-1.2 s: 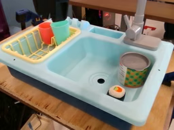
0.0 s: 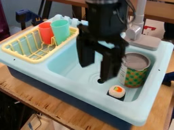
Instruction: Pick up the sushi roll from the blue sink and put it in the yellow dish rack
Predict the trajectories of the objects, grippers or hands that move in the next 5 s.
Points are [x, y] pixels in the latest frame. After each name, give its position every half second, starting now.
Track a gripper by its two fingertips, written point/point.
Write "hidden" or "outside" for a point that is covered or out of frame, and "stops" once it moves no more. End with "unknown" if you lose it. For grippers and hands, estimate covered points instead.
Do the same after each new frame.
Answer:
toy sushi roll: [116, 93] [116, 93] [116, 93] [116, 92] [116, 89] [115, 85] [88, 57] [57, 30] [48, 35] [42, 41] [40, 47]
black robot gripper: [87, 65]/[107, 79] [97, 72]/[117, 86] [102, 78]/[122, 91] [106, 84]/[126, 96] [108, 85]/[123, 94] [110, 86]/[120, 91] [83, 59]/[93, 63] [53, 32]/[61, 36] [43, 37]/[51, 40] [37, 42]/[45, 45] [35, 48]/[43, 51]

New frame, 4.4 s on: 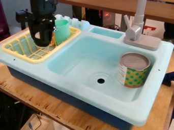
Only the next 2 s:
toy sushi roll: [42, 40] [40, 46] [38, 51] [37, 53] [38, 53]
black robot gripper: [38, 41]/[45, 44] [35, 47]/[43, 50] [33, 53]/[41, 56] [28, 51]/[40, 53] [30, 32]/[45, 36]

